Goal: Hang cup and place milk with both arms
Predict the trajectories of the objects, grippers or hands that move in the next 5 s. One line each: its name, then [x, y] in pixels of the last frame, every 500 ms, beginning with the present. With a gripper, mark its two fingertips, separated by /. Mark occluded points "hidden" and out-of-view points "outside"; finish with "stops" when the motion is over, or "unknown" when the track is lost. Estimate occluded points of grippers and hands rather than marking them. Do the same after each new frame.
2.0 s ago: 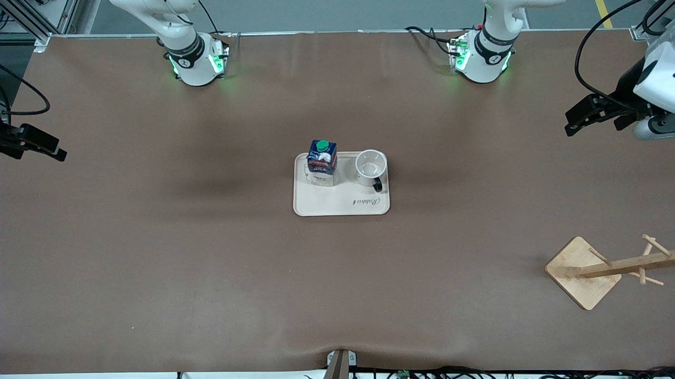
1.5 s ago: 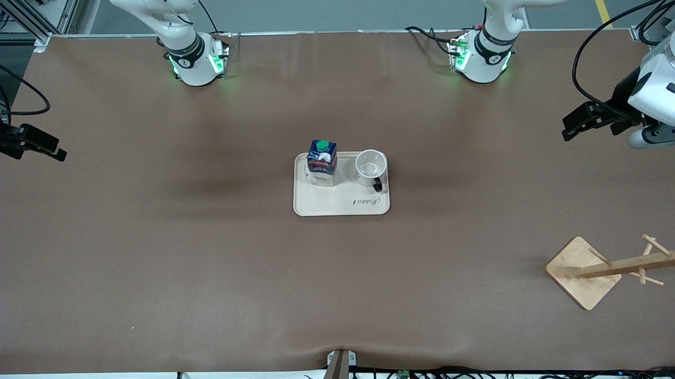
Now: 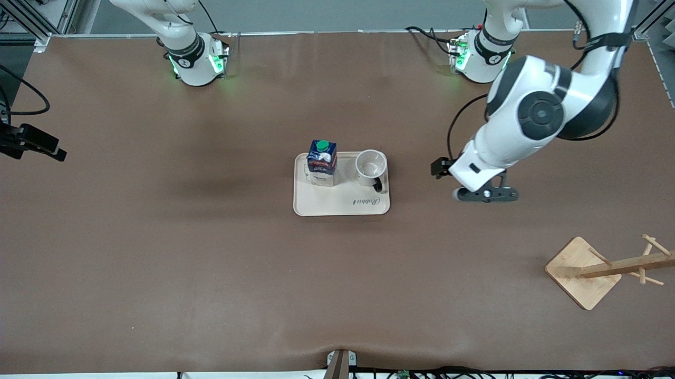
white smiley mug with black handle: [371, 168] [371, 168] [371, 168] [371, 168] [371, 168] [371, 168] [369, 169] [377, 175] [402, 187] [431, 199] [483, 213]
robot's left gripper: [438, 175]/[472, 175] [399, 180]/[430, 178] [381, 178]/[410, 177] [377, 171]/[404, 171] [377, 165]/[399, 165] [377, 165]/[393, 165] [380, 166]/[384, 166] [378, 173]/[380, 173] [397, 182]/[399, 182] [449, 197]/[451, 197] [499, 210]/[502, 210]
robot's right gripper: [22, 155]/[62, 157] [22, 155]/[62, 157] [22, 155]/[62, 157] [22, 155]/[62, 157] [22, 155]/[62, 157] [22, 155]/[62, 157] [22, 155]/[62, 157] [21, 155]/[61, 157] [28, 156]/[67, 157] [80, 165]/[115, 166] [201, 145]/[236, 152]

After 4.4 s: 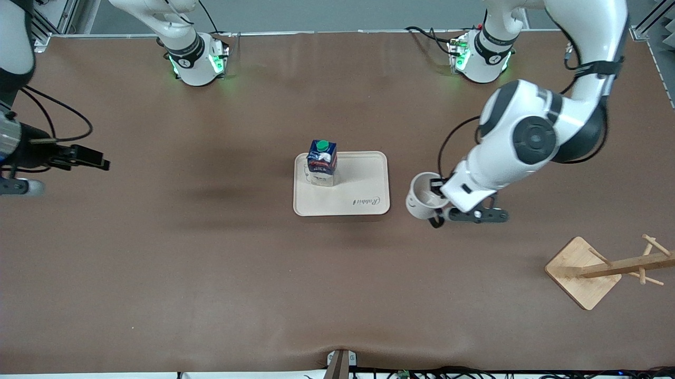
white smiley mug with black handle: [425, 198] [478, 212] [520, 221] [557, 219] [593, 217] [610, 208] [620, 206] [627, 210] [634, 214] [641, 220] [637, 229]
blue and white milk carton: [322, 163] [322, 163] [322, 163] [322, 163] [322, 163] [319, 165] [269, 169] [191, 175] [142, 179] stops
robot's left gripper: [442, 195]/[444, 195] [495, 209]/[497, 209] [541, 220]/[543, 220] [588, 224]/[590, 225] [616, 219]/[618, 220] [629, 210]/[632, 211] [642, 208]/[645, 209] [650, 212]/[653, 213] [656, 216]/[659, 217] [665, 223]/[668, 224] [668, 224]/[673, 225]
robot's right gripper: [73, 166]/[108, 166] [187, 147]/[221, 153] [285, 149]/[316, 157] [295, 152]/[325, 161] [306, 152]/[335, 159] [312, 152]/[332, 159] [282, 155]/[301, 165] [177, 168]/[198, 177] [104, 172]/[123, 178] [116, 172]/[133, 176] [110, 166]/[137, 172]

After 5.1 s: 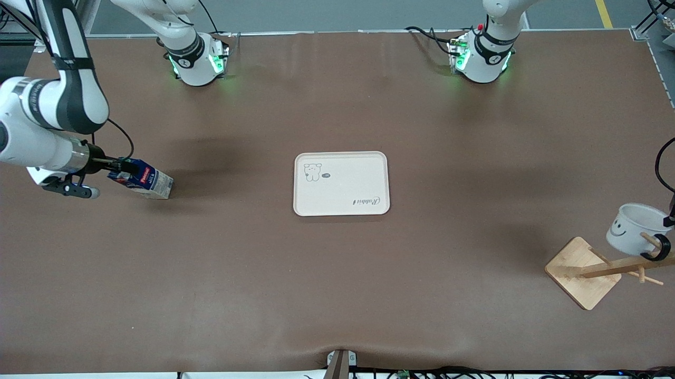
white smiley mug with black handle: [636, 231] [629, 252] [629, 251] [633, 242] stops
robot's left gripper: [667, 223]/outside [655, 218]/outside [639, 214]/outside [608, 204]/[649, 208] [599, 204]/[639, 206] [604, 197]/[647, 200] [590, 161]/[638, 165] [578, 143]/[624, 147] [574, 129]/[620, 133] stops
robot's right gripper: [107, 164]/[136, 170] [52, 158]/[89, 163] [29, 160]/[70, 166] [42, 144]/[82, 148] [33, 145]/[73, 149] [21, 144]/[62, 148] stops

